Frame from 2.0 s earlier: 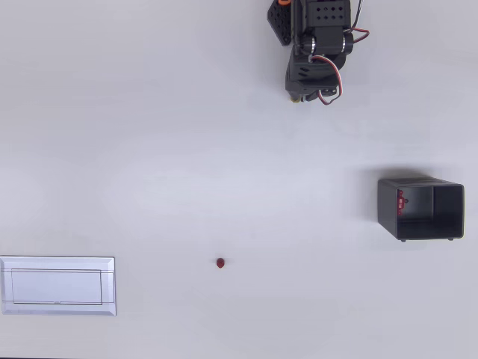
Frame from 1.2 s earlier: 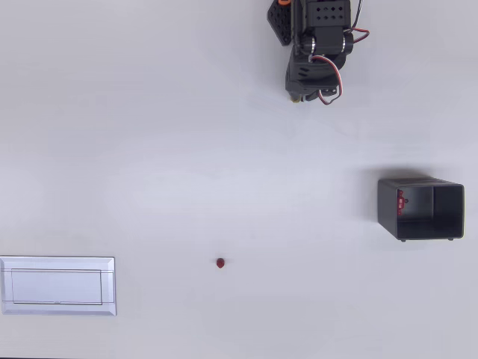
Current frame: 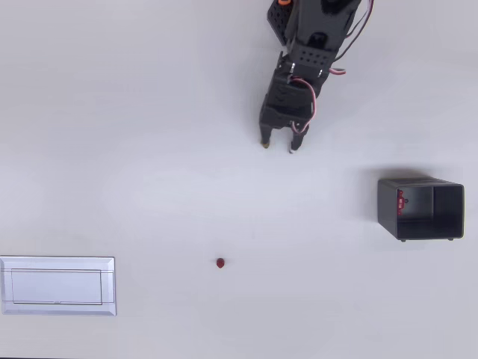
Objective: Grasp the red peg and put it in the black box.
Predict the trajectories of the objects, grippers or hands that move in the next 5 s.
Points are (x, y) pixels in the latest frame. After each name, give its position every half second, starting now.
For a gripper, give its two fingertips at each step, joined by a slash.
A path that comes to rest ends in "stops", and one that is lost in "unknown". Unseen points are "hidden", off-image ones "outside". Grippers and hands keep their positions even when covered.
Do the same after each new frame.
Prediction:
black robot gripper: (266, 147)/(291, 153) (254, 171)/(281, 178) (243, 195)/(270, 203) (232, 219)/(259, 228) (223, 235)/(251, 244) (215, 251)/(244, 261) (211, 260)/(239, 269) (209, 264)/(237, 273) (209, 264)/(235, 274) (209, 265)/(220, 268) (209, 265)/(218, 267)

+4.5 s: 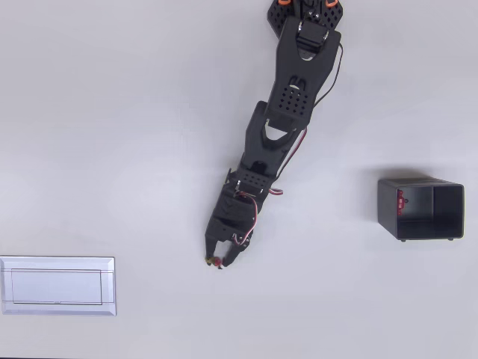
red peg: (217, 262) (217, 259) (219, 248) (245, 237) (308, 230) (384, 224) (419, 212) (426, 214) hidden hidden (408, 209)
black robot gripper: (209, 265)/(220, 268) (209, 265)/(218, 267) (211, 253)/(219, 255) (238, 242)/(247, 244) (300, 239)/(312, 239) (380, 237)/(391, 233) (417, 224)/(428, 218) (424, 227)/(435, 221) (425, 229)/(447, 216) (416, 232)/(444, 218) (381, 229)/(399, 224)

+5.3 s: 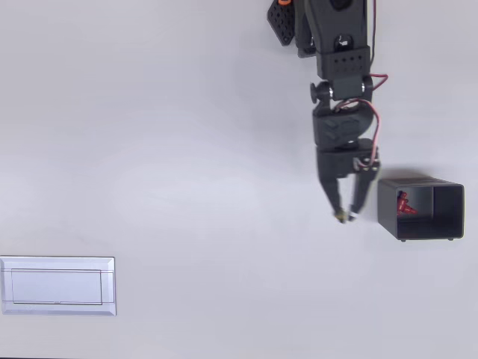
black robot gripper: (342, 222)/(351, 221) (298, 160)/(305, 159) (296, 121)/(302, 121) (296, 114)/(302, 114) (296, 107)/(302, 107) (296, 102)/(302, 101) stops

